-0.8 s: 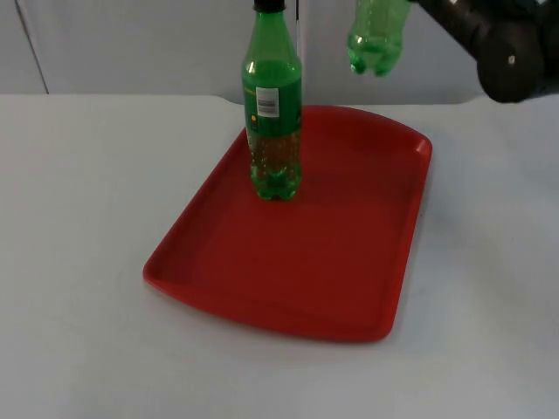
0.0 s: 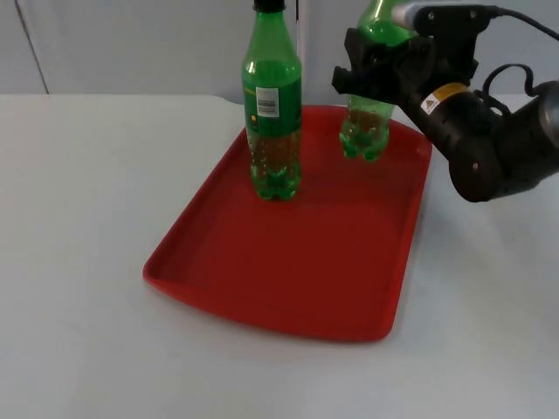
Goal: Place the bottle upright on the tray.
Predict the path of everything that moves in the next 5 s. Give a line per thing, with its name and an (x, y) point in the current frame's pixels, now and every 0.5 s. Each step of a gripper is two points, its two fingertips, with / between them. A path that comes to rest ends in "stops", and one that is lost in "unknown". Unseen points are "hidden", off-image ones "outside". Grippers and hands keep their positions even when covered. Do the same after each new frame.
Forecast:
green plastic bottle: (376, 68) (377, 72) (382, 79) (382, 83) (380, 82) stops
robot's right gripper: (354, 38)/(387, 36) (355, 48)/(388, 43) (358, 57)/(391, 53) (358, 58)/(391, 54) (348, 66)/(399, 59) (347, 68)/(399, 61) (340, 100)/(398, 91) (363, 135)/(425, 123) (403, 167)/(470, 152) (462, 120)/(537, 101) (542, 37)/outside

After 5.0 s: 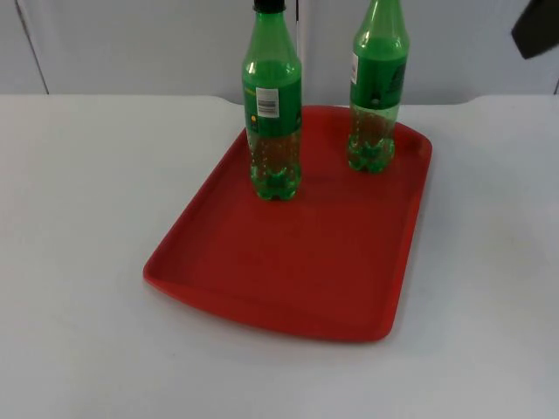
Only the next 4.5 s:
robot's right gripper: (542, 37)/outside outside outside outside stops

